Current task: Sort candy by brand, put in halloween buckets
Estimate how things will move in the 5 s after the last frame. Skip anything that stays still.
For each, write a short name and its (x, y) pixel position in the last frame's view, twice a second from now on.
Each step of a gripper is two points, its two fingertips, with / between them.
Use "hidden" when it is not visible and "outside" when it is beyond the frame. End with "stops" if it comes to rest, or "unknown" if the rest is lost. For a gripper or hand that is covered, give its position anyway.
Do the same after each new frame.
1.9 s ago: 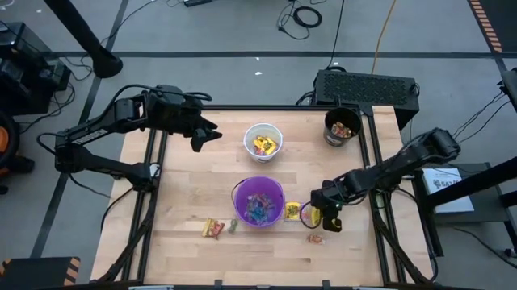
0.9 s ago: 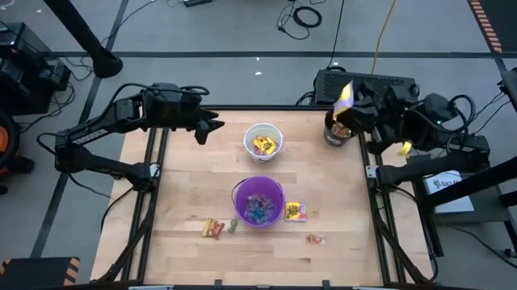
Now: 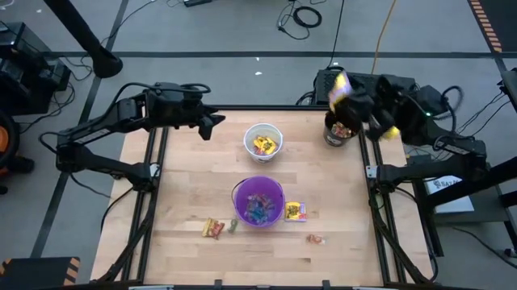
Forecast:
yellow candy packet: (339, 90) (333, 69) (315, 99) (275, 115) (264, 128) (264, 141) stops
orange candy packet: (212, 229) (212, 229) (212, 229) (212, 229) (212, 229) (212, 229) (212, 229) (214, 230) (211, 229) (198, 203) (188, 139)
robot's left gripper: (218, 110)/(224, 117) (223, 112)/(230, 119) (225, 110)/(232, 117) (222, 118)/(229, 124) (201, 150)/(209, 157) (206, 189)/(210, 199) (208, 216)/(206, 230) (214, 222)/(210, 235) (202, 234)/(201, 234) (200, 175)/(200, 175) (168, 98)/(168, 98)
robot's right gripper: (335, 96)/(335, 96) (332, 72)/(332, 72) (317, 103)/(317, 103) (275, 117)/(275, 117) (263, 137)/(267, 134) (280, 139)/(284, 133) (285, 150)/(290, 144) (283, 150)/(288, 144) (282, 148)/(286, 142) (275, 133)/(279, 127) (274, 126)/(278, 120)

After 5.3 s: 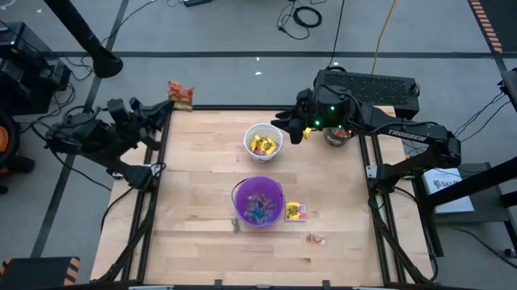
orange candy packet: (181, 96) (200, 100) (220, 89) (249, 92) (254, 93) (260, 93) (302, 60) (326, 65) hidden hidden hidden
robot's left gripper: (176, 102)/(176, 102) (192, 105)/(192, 105) (212, 94)/(212, 94) (242, 97)/(242, 98) (251, 103)/(251, 103) (250, 101)/(252, 104) (229, 103)/(237, 108) (223, 101)/(230, 106) (223, 107)/(231, 113) (224, 108)/(231, 113) (225, 113)/(232, 120)
robot's right gripper: (272, 122)/(276, 116) (271, 120)/(275, 114) (269, 105)/(271, 99) (270, 102)/(270, 96) (262, 106)/(263, 101) (265, 99)/(265, 99) (309, 64)/(309, 64) (327, 54)/(327, 54) (347, 103)/(347, 103) (347, 121)/(347, 120) (322, 136)/(329, 132)

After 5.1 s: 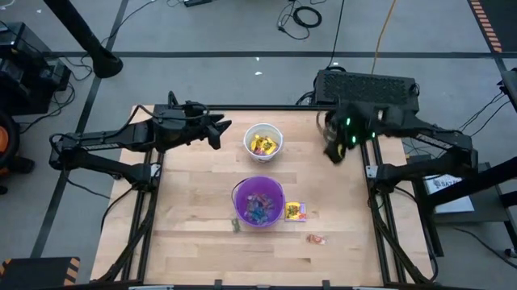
yellow candy packet: (296, 212) (296, 212) (296, 212) (297, 210) (304, 203) (310, 135) (327, 70) (338, 46) (320, 62) (293, 100) (276, 126)
robot's left gripper: (224, 115)/(231, 121) (225, 125)/(231, 131) (225, 126)/(231, 132) (226, 128)/(232, 135) (226, 128)/(232, 135) (230, 121)/(235, 127) (227, 114)/(233, 120) (225, 111)/(232, 116) (224, 110)/(231, 116) (211, 153)/(218, 159) (201, 185)/(208, 191)
robot's right gripper: (323, 151)/(329, 145) (310, 200)/(311, 191) (303, 214)/(303, 202) (303, 210)/(304, 207) (309, 207)/(309, 207) (311, 139)/(311, 139) (333, 73)/(333, 73) (340, 61)/(340, 61) (334, 59)/(334, 59) (293, 112)/(293, 112) (274, 135)/(277, 133)

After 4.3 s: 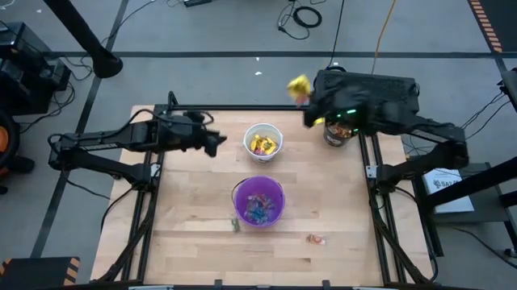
yellow candy packet: (300, 89) (283, 115) (268, 138) stops
green wrapped candy: (236, 226) (236, 226) (236, 226) (236, 226) (236, 226) hidden (207, 184) (162, 119) (145, 106) (152, 111) (171, 126)
robot's left gripper: (220, 131)/(227, 136) (200, 174)/(207, 180) (212, 204)/(218, 210) (230, 222)/(236, 234) (233, 219)/(239, 230) (231, 230)/(232, 231) (213, 212)/(213, 212) (163, 113)/(163, 113) (148, 116)/(147, 116) (152, 119)/(152, 119) (176, 125)/(176, 126)
robot's right gripper: (310, 95)/(310, 95) (276, 130)/(276, 130) (275, 127)/(281, 122) (289, 119)/(293, 112) (300, 117)/(303, 110) (296, 108)/(300, 102) (287, 97)/(292, 95) (282, 99)/(287, 97) (279, 104)/(284, 102) (277, 107)/(282, 105) (301, 148)/(306, 144)

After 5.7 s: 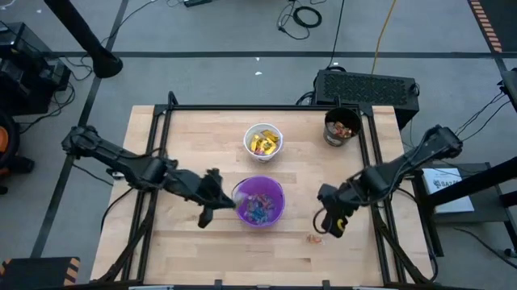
green wrapped candy: (239, 200) (249, 202) (252, 206) stops
red wrapped candy: (316, 239) (316, 239) (316, 239) (316, 239) (311, 225) (305, 208) (315, 112) (309, 115) (307, 116) (281, 178) (265, 205)
robot's left gripper: (235, 203)/(235, 204) (245, 202)/(245, 204) (249, 192)/(251, 196) (249, 182)/(251, 186) (249, 181)/(251, 185) (253, 179)/(254, 182) (263, 160)/(262, 165) (264, 153)/(262, 158) (263, 150)/(263, 155) (241, 137)/(240, 147) (230, 153)/(231, 159)
robot's right gripper: (329, 224)/(332, 217) (329, 241)/(333, 234) (326, 246)/(327, 237) (325, 244)/(325, 235) (325, 240)/(325, 240) (315, 212)/(315, 212) (316, 128)/(316, 128) (315, 124)/(315, 124) (315, 120)/(315, 120) (293, 184)/(293, 184) (273, 213)/(274, 211)

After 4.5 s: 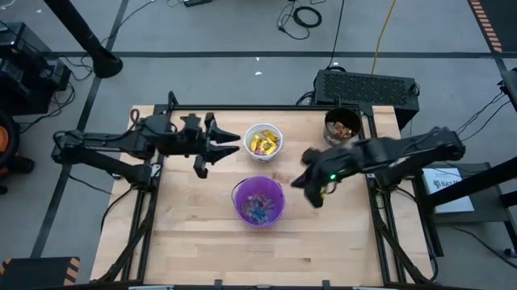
red wrapped candy: (281, 178) (265, 205) (265, 207) stops
robot's left gripper: (241, 137)/(240, 147) (230, 153)/(231, 159) (225, 149)/(227, 155) (225, 135)/(225, 136) (231, 149)/(231, 149) (226, 169)/(226, 169) (221, 177)/(221, 177) (215, 182)/(215, 182) (214, 178)/(214, 178) (210, 177)/(210, 177) (209, 173)/(209, 173)
robot's right gripper: (293, 184)/(293, 184) (273, 213)/(274, 211) (282, 168)/(282, 160) (291, 124)/(291, 123) (282, 142)/(282, 142) (295, 170)/(295, 170) (305, 185)/(305, 185) (308, 189)/(308, 189) (311, 187)/(311, 187) (319, 180)/(319, 180) (321, 170)/(321, 170)

